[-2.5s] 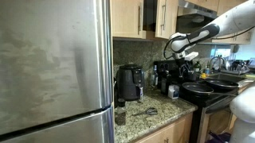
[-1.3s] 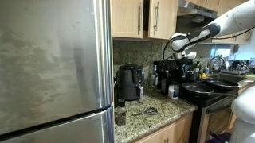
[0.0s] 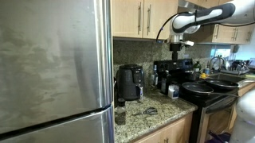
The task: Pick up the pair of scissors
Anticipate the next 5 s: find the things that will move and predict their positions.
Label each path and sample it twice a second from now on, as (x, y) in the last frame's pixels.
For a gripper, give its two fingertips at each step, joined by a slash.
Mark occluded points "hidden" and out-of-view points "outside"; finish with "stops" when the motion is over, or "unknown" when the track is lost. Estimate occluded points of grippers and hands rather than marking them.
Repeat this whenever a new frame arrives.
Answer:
black-handled scissors: (148, 112) (148, 112) (148, 112) (148, 112) (148, 112) (148, 112) (148, 112) (148, 111) (147, 110) (146, 109) (145, 108)
gripper: (174, 66)/(174, 68) (168, 78)/(172, 80) (167, 79)/(170, 81) (158, 89)/(165, 91) (156, 94)/(163, 96) (149, 106)/(156, 109) (148, 108)/(155, 111) (147, 107)/(152, 111) (146, 105)/(151, 110) (146, 104)/(150, 108) (148, 105)/(148, 106)

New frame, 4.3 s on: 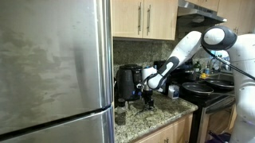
gripper: (146, 104)/(150, 109) (147, 105)/(149, 107) (148, 105)/(149, 106) (147, 104)/(150, 108) (147, 104)/(152, 109) (146, 104)/(152, 109) (146, 104)/(151, 109) (146, 103)/(151, 109) (145, 104)/(151, 110) (152, 108)/(156, 113) (149, 107)/(153, 111)

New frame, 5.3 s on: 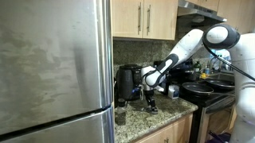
gripper: (149, 105)/(153, 110) (146, 103)/(149, 109) (147, 103)/(149, 109) (148, 103)/(149, 109) (150, 102)/(149, 109) (151, 106)/(149, 111) (145, 105)/(143, 110) (147, 106)/(144, 111) (149, 110)/(146, 114) (149, 98)/(146, 101) (150, 96)/(145, 100)

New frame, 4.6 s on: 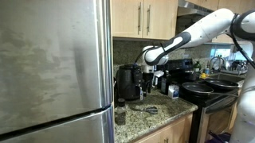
black-handled scissors: (149, 111) (149, 111) (149, 111) (150, 110) (151, 111) (153, 111) (155, 111) (155, 111) (155, 111) (156, 110) (156, 109)
gripper: (149, 93)/(145, 97) (150, 98)/(145, 102) (150, 106)/(145, 110) (151, 106)/(148, 111) (153, 106)/(153, 111) (155, 108)/(155, 109) (156, 108)/(156, 111) (157, 107)/(157, 113) (157, 107)/(155, 112) (158, 105)/(155, 111) (158, 106)/(155, 110)

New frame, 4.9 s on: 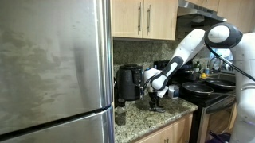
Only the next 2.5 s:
black-handled scissors: (156, 109) (156, 108) (158, 108) (160, 107) (171, 103) (171, 103)
gripper: (158, 106)/(155, 110) (157, 107)/(156, 109) (157, 107)/(157, 108) (160, 108)/(160, 108) (171, 103)/(170, 103) (173, 99)/(170, 100)

